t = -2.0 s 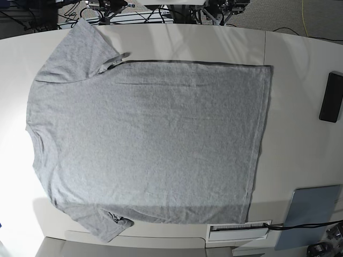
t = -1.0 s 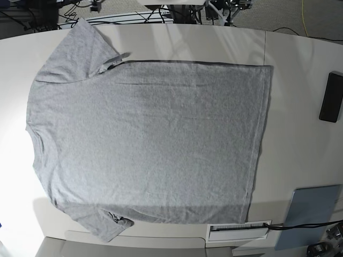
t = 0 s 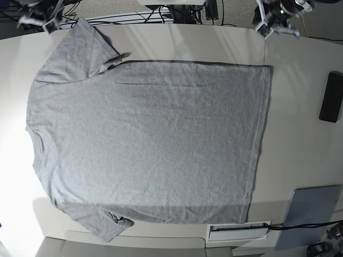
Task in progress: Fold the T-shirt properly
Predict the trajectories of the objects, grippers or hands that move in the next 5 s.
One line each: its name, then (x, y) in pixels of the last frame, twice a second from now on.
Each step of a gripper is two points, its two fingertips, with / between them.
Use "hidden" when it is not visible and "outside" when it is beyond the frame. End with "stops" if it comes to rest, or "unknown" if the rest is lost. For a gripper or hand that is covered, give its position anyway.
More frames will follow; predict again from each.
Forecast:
robot's left gripper: (260, 29)/(254, 24) (263, 73)/(255, 62) (261, 74)/(254, 63) (262, 90)/(255, 79) (257, 81)/(256, 80) stops
robot's right gripper: (60, 12)/(54, 16) (41, 47)/(35, 51) (39, 47)/(33, 52) (39, 48)/(33, 52) (37, 55)/(31, 60) (38, 52)/(34, 60) (56, 45)/(53, 56) (55, 43)/(53, 54) (62, 48)/(60, 58) (68, 63)/(66, 73) (67, 66)/(67, 67)

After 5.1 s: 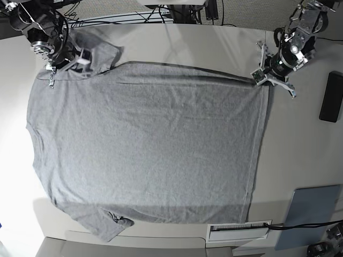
gray T-shirt: (143, 140) (146, 123) (145, 115) (144, 110) (144, 119) (145, 128) (146, 130) (146, 131) (146, 132) (146, 134) (147, 135)
robot's left gripper: (256, 80)/(256, 78) (258, 52)/(257, 51) (257, 41)/(256, 40) (263, 34)/(262, 33) (272, 56)/(271, 54) (272, 79)/(271, 78) (271, 84)/(270, 83) (268, 86)/(267, 85) (270, 91)/(269, 90) stops
robot's right gripper: (66, 64)/(65, 65) (55, 47)/(55, 48) (54, 28)/(53, 29) (55, 22)/(55, 23) (48, 65)/(47, 67) (47, 90)/(47, 91) (62, 103)/(61, 104) (68, 117)/(67, 118) (71, 116)/(71, 117) (68, 120)/(67, 121) (70, 125)/(69, 126)

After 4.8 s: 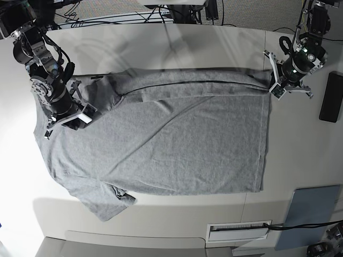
gray T-shirt: (147, 135) (147, 135) (147, 135) (148, 135) (148, 134) (147, 115) (146, 99) (145, 97) stops
robot's left gripper: (272, 92)/(271, 91) (282, 99)/(272, 92) (277, 100)/(267, 95) (266, 86)/(258, 84) (266, 83)/(259, 82) (268, 61)/(262, 59) (267, 44)/(261, 42) (267, 42)/(260, 39) (275, 52)/(268, 49) (290, 107)/(276, 102) (270, 145)/(258, 143)
robot's right gripper: (72, 125)/(72, 126) (73, 120)/(67, 128) (56, 117)/(56, 117) (59, 96)/(59, 96) (57, 82)/(57, 82) (46, 56)/(45, 56) (44, 37)/(44, 37) (41, 36)/(41, 36) (44, 57)/(44, 57) (58, 99)/(44, 106) (60, 121)/(45, 126)

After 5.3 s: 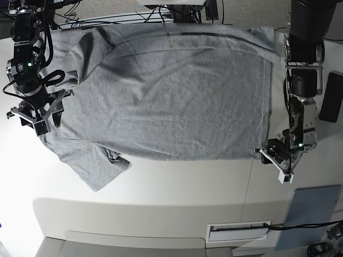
gray T-shirt: (145, 96) (145, 96) (145, 96) (145, 96) (145, 96) (145, 96) (146, 96) (145, 96) (148, 85) (148, 79) (147, 74)
robot's left gripper: (273, 162)/(262, 163) (265, 155)/(254, 154) (253, 154)/(252, 154) (254, 153)/(253, 153) (254, 153)/(253, 153) (254, 153)/(253, 153) (253, 154)/(252, 154) (249, 148)/(247, 148) (256, 134)/(255, 134) (263, 112)/(262, 111) (260, 90)/(259, 89)
robot's right gripper: (59, 119)/(45, 124) (59, 119)/(45, 124) (60, 128)/(46, 133) (62, 152)/(49, 155) (73, 160)/(62, 162) (73, 154)/(64, 156) (66, 155)/(65, 155) (60, 161)/(60, 161) (48, 143)/(47, 143) (38, 116)/(38, 116) (33, 84)/(33, 84)

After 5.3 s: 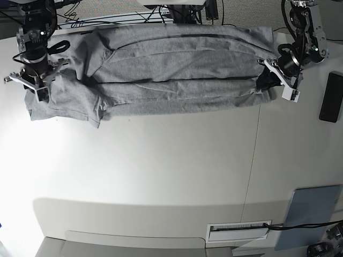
robot's left gripper: (260, 90)/(259, 89) (260, 90)/(259, 89) (260, 90)/(259, 89) (260, 90)/(259, 89) (260, 90)/(259, 89) (260, 90)/(259, 89) (260, 89)/(259, 88) (264, 88)/(263, 88) (264, 90)/(263, 89) (267, 85)/(265, 84) (267, 84)/(266, 83)
robot's right gripper: (44, 87)/(39, 88) (57, 72)/(49, 79) (65, 79)/(61, 84) (72, 77)/(67, 83) (68, 71)/(59, 82) (64, 81)/(61, 83) (50, 88)/(50, 89) (48, 77)/(47, 78) (48, 76)/(47, 77) (46, 75)/(45, 76) (46, 73)/(46, 74)

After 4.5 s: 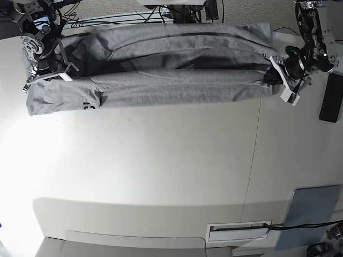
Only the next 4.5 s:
gray T-shirt: (145, 66) (145, 65) (145, 66) (146, 68) (147, 70) (148, 72) (149, 77) stops
robot's left gripper: (267, 85)/(265, 84) (267, 84)/(266, 83) (271, 85)/(264, 82) (270, 89)/(261, 85) (266, 82)/(257, 80) (264, 99)/(255, 99) (264, 107)/(256, 107) (272, 89)/(263, 86) (274, 81)/(264, 78) (285, 75)/(275, 73)
robot's right gripper: (46, 75)/(45, 76) (46, 73)/(46, 74) (55, 61)/(51, 68) (63, 81)/(59, 85) (62, 79)/(62, 79) (61, 93)/(60, 93) (59, 106)/(58, 106) stops

